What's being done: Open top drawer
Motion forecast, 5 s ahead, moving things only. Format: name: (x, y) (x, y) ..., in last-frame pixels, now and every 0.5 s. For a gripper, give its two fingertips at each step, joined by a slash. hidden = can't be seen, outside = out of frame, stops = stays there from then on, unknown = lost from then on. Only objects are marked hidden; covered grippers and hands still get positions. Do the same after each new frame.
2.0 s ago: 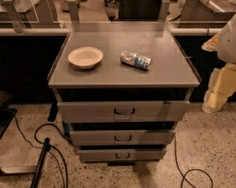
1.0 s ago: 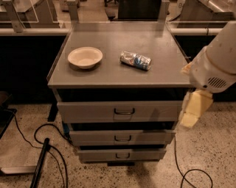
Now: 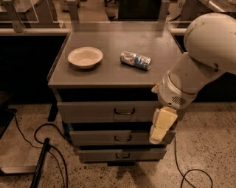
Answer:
grey drawer with black handle: (124, 106) (124, 106) (124, 106) (124, 106) (124, 106) (124, 106) (124, 106) (124, 106) (124, 106) (124, 108) (124, 112)
robot gripper with yellow fingers: (152, 90)/(154, 142) (136, 97)/(138, 146) (129, 100)/(130, 146) (126, 102)/(128, 145) (127, 104)/(128, 145) (124, 106)/(123, 145) (121, 108)/(119, 146) (119, 109)/(117, 146) (119, 111)/(117, 148) (120, 114)/(117, 151) (123, 119)/(120, 160)

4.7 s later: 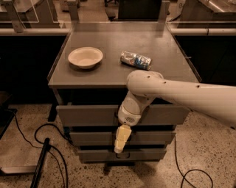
grey drawer with black handle: (124, 109) (124, 113) (124, 118) (124, 119) (124, 119) (124, 119) (125, 121) (125, 126) (126, 132) stops
robot gripper with yellow fingers: (120, 115)/(118, 152) (124, 122)/(121, 164) (128, 128)/(125, 176) (128, 128)/(125, 175) (124, 128)/(122, 173) (122, 129)/(120, 172) (121, 132)/(120, 176) (125, 141)/(125, 186) (131, 153)/(133, 187) (128, 149)/(130, 187) (125, 145)/(127, 187)

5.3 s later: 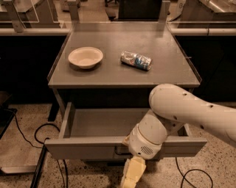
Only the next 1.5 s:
robot gripper with yellow fingers: (122, 143)/(125, 187) (123, 145)/(125, 187) (123, 147)/(125, 187) (123, 148)/(125, 187)

